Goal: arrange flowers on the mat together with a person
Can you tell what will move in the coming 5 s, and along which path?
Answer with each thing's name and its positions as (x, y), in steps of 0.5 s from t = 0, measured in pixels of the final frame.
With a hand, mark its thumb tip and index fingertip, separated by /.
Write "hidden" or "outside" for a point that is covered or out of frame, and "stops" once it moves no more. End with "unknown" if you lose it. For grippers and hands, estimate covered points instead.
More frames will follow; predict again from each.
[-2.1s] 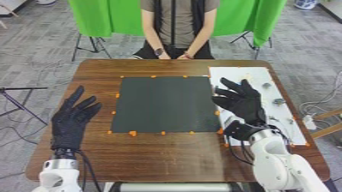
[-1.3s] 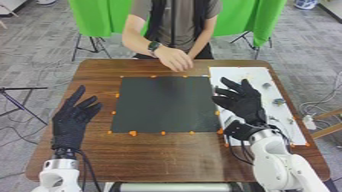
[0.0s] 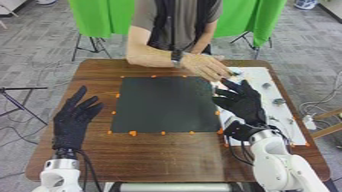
green leafy sprig: (230, 73) (134, 112) stops
right black-gloved robot hand: (244, 81)/(222, 80) (244, 81)/(222, 79) (244, 81)/(222, 79) (247, 82)/(226, 80) (252, 84)/(232, 81) (254, 82)/(234, 79) (261, 82)/(246, 80) (274, 94)/(260, 93) (300, 93)/(283, 94) (301, 112)/(280, 119) (290, 122)/(273, 130)
human hand with wristwatch on the left: (223, 58)/(231, 73) (150, 98)/(137, 111) (151, 106)/(138, 118) (153, 109)/(138, 120) (154, 101)/(139, 113) (147, 54)/(141, 61) (150, 34)/(151, 40) (170, 54)/(168, 60) stops
human hand with bracelet on the right: outside outside outside outside outside (183, 55)/(184, 60) (196, 43)/(195, 49) (179, 57)/(180, 61) stops

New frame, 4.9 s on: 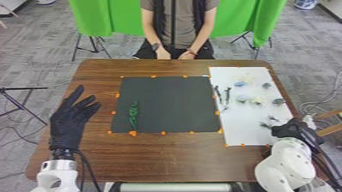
branching sprig with yellow-green buds: (277, 126) (277, 127) (260, 116) (216, 90) (187, 89) (168, 106) (157, 117) stops
left black-gloved robot hand: (65, 99)/(81, 86) (65, 99)/(81, 85) (65, 98)/(81, 85) (64, 98)/(80, 85) (63, 97)/(80, 83) (62, 95)/(80, 80) (62, 94)/(80, 78) (62, 94)/(80, 78) (59, 96)/(76, 79) (64, 98)/(80, 82) (71, 99)/(87, 86)
right black-gloved robot hand: (292, 121)/(273, 130) (285, 126)/(275, 131) (268, 114)/(261, 119) (227, 84)/(219, 91) (197, 80)/(189, 88) (174, 95)/(167, 103) (161, 104)/(155, 112) (160, 104)/(154, 113) (181, 76)/(164, 86) (211, 76)/(191, 80) (243, 84)/(223, 81)

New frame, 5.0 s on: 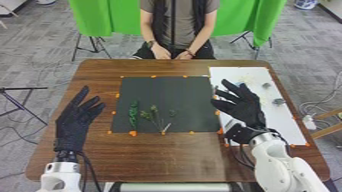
dark green forked sprig: (223, 97) (223, 97) (223, 97) (200, 110) (190, 116) stops
left black-gloved robot hand: (71, 99)/(87, 86) (67, 100)/(83, 85) (67, 99)/(84, 84) (69, 99)/(85, 85) (70, 100)/(86, 86) (71, 100)/(86, 86) (68, 99)/(84, 85) (65, 99)/(81, 84) (63, 100)/(79, 84) (61, 99)/(78, 82) (59, 98)/(77, 81)
right black-gloved robot hand: (243, 84)/(223, 81) (242, 80)/(221, 79) (244, 81)/(222, 79) (243, 79)/(221, 79) (240, 80)/(219, 79) (239, 80)/(222, 78) (247, 81)/(239, 83) (252, 85)/(245, 91) (251, 89)/(239, 96) (244, 91)/(235, 99) (238, 92)/(231, 102)
human hand with wristwatch on the left: (170, 54)/(169, 59) (194, 57)/(202, 67) (209, 96)/(217, 93) (194, 106)/(195, 111) (184, 89)/(184, 98) (174, 63)/(173, 70) (170, 55)/(167, 60) stops

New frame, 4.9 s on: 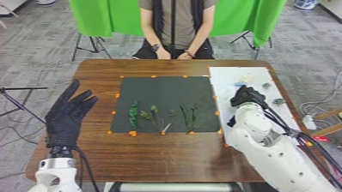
pale blue flower: hidden hidden (159, 92) (140, 104) (123, 114) hidden (125, 119) stops
left black-gloved robot hand: (59, 98)/(77, 81) (58, 98)/(75, 81) (56, 92)/(73, 74) (56, 85)/(74, 65) (57, 82)/(76, 60) (57, 82)/(76, 60) (55, 83)/(75, 62) (47, 89)/(67, 65) (48, 95)/(65, 73) (51, 98)/(67, 77) (54, 100)/(69, 81)
right black-gloved robot hand: (239, 92)/(232, 102) (236, 93)/(229, 104) (182, 85)/(179, 97) (139, 92)/(139, 104) (119, 100)/(122, 112) (116, 101)/(119, 114) (114, 98)/(118, 114) (123, 80)/(118, 97) (166, 55)/(150, 57) (205, 68)/(186, 68) (243, 82)/(223, 78)
human hand with wristwatch on the left: (170, 55)/(168, 60) (170, 55)/(168, 60) (170, 55)/(168, 60) (170, 55)/(168, 60) (170, 55)/(168, 60) (170, 55)/(168, 60) (170, 55)/(168, 60) (170, 55)/(168, 60) (174, 56)/(173, 61) (196, 61)/(196, 67) (217, 66)/(218, 73)

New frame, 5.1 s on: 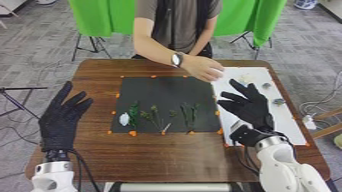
cream white flower: hidden hidden (149, 86) (136, 91) stops
right black-gloved robot hand: (251, 84)/(231, 81) (248, 83)/(229, 79) (248, 83)/(228, 79) (246, 81)/(225, 77) (248, 80)/(228, 77) (257, 81)/(239, 78) (273, 84)/(254, 83) (288, 87)/(270, 88) (284, 93)/(271, 95) (281, 94)/(273, 99) (283, 92)/(274, 100)
human hand with wristwatch on the left: (221, 67)/(223, 75) (250, 81)/(252, 93) (147, 77)/(146, 86) (135, 73)/(131, 82) (144, 57)/(139, 63) (158, 50)/(158, 55) (161, 53)/(160, 58) (163, 55)/(161, 60) stops

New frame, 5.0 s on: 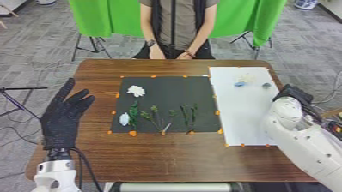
left black-gloved robot hand: (56, 96)/(72, 79) (56, 97)/(72, 80) (54, 98)/(70, 80) (52, 98)/(67, 81) (49, 99)/(64, 81) (50, 98)/(66, 80) (52, 97)/(68, 78) (52, 99)/(68, 80) (51, 101)/(67, 84) (53, 101)/(70, 84) (60, 99)/(77, 82)
right black-gloved robot hand: (283, 92)/(274, 100) (278, 89)/(270, 99) (249, 89)/(242, 100) (203, 90)/(199, 103) (156, 92)/(155, 105) (148, 93)/(148, 107) (148, 94)/(149, 108) (156, 84)/(148, 100) (192, 70)/(172, 81) (234, 74)/(213, 73) (247, 85)/(227, 83)
human hand with wristwatch on the left: (164, 57)/(161, 61) (164, 57)/(161, 61) (164, 57)/(161, 61) (164, 57)/(161, 61) (164, 57)/(161, 61) (164, 57)/(161, 61) (164, 57)/(161, 61) (164, 57)/(161, 61) (164, 57)/(161, 61) (178, 60)/(176, 66) (214, 70)/(213, 77)

